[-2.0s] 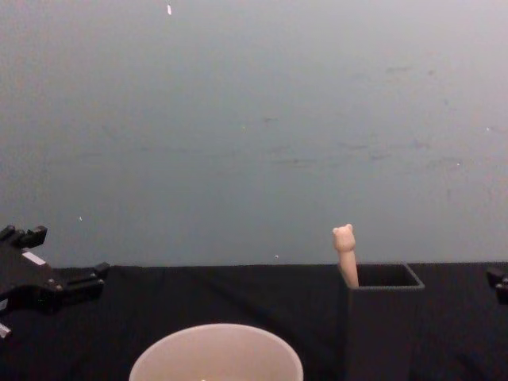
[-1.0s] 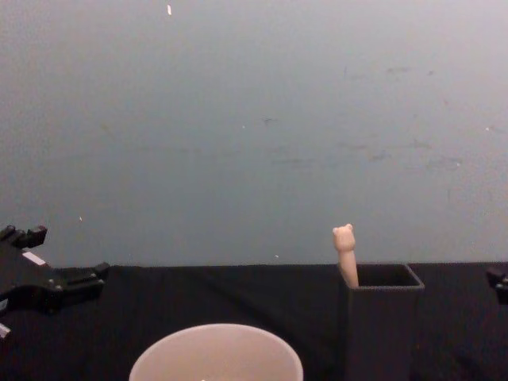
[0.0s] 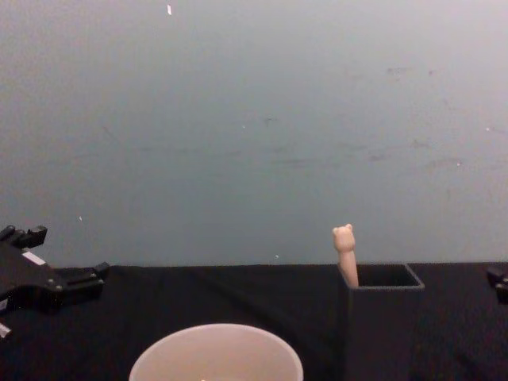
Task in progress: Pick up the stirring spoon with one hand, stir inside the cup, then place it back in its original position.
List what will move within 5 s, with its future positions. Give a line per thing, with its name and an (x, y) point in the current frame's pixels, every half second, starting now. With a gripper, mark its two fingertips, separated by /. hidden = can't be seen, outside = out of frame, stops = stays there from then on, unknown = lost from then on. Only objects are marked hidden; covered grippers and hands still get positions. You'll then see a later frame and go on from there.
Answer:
robot's right gripper: (496, 276)/outside (494, 270)/outside (470, 221)/outside (424, 222)/(475, 198) (377, 272)/(422, 238) (336, 267)/(383, 238) (323, 264)/(370, 236) (322, 263)/(369, 236) (327, 260)/(363, 238) (340, 253)/(354, 244) (343, 251)/(353, 245)

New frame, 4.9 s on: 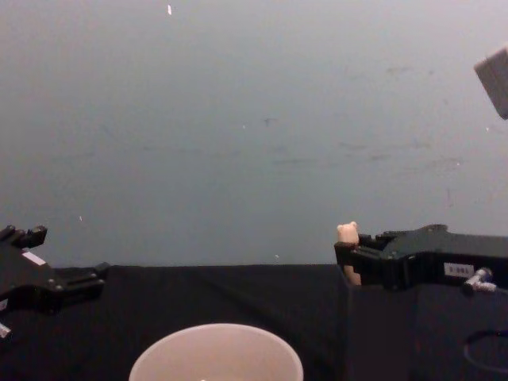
spoon with bear-shaped beige handle: (359, 310) (357, 294) (365, 233) (369, 194) (349, 175) (298, 183) (245, 236) (224, 292) (224, 327) (229, 335) (249, 337)
robot's right gripper: (343, 251)/(353, 245) (345, 233)/(356, 227) (362, 165)/(373, 161) (371, 118)/(383, 115) (355, 101)/(367, 98) (300, 109)/(313, 105) (243, 161)/(256, 155) (222, 218)/(236, 210) (219, 261)/(233, 252) (222, 268)/(235, 259) (240, 268)/(253, 259)

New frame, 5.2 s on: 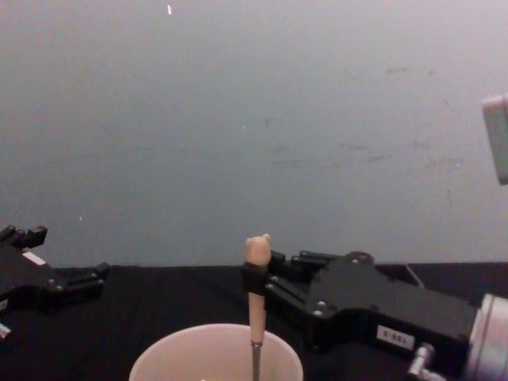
spoon with bear-shaped beige handle: (257, 337) (241, 349) (224, 361) (208, 357) (222, 347) (243, 337) (249, 336) (230, 349) (210, 361) (217, 343) (224, 326)
robot's right gripper: (251, 272)/(263, 262) (254, 276)/(266, 265) (222, 295)/(235, 282) (198, 294)/(211, 282) (204, 274)/(218, 264) (235, 266)/(247, 257) (256, 278)/(268, 268) (234, 293)/(247, 281) (202, 294)/(215, 283) (181, 276)/(195, 265) (195, 258)/(208, 249)

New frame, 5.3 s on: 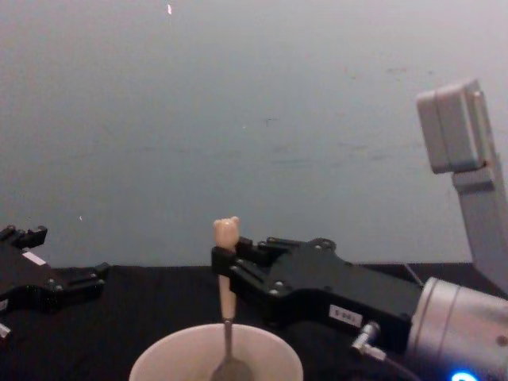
spoon with bear-shaped beige handle: (229, 315) (221, 328) (214, 340) (207, 352) (225, 329) (239, 301) (262, 260) (306, 209) (351, 159) (366, 177) (374, 212)
robot's right gripper: (218, 256)/(231, 247) (245, 264)/(258, 255) (229, 284)/(242, 274) (199, 287)/(212, 276) (209, 262)/(223, 253) (235, 254)/(247, 246) (238, 192)/(251, 185) (274, 113)/(287, 108) (342, 80)/(355, 76) (378, 99)/(391, 95) (384, 142)/(396, 138)

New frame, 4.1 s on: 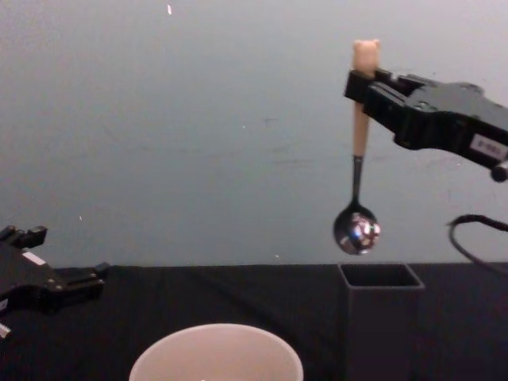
spoon with bear-shaped beige handle: (360, 148) (367, 184) (375, 219) (374, 260) (368, 296) (366, 307) (360, 311) (353, 311) stops
robot's right gripper: (355, 82)/(368, 78) (380, 109)/(393, 105) (382, 154)/(395, 150) (374, 200)/(387, 196) (366, 238)/(379, 234) (364, 252)/(376, 247) (357, 251)/(380, 242) (343, 255)/(392, 236) (346, 216)/(402, 199) (451, 210)/outside (453, 251)/outside

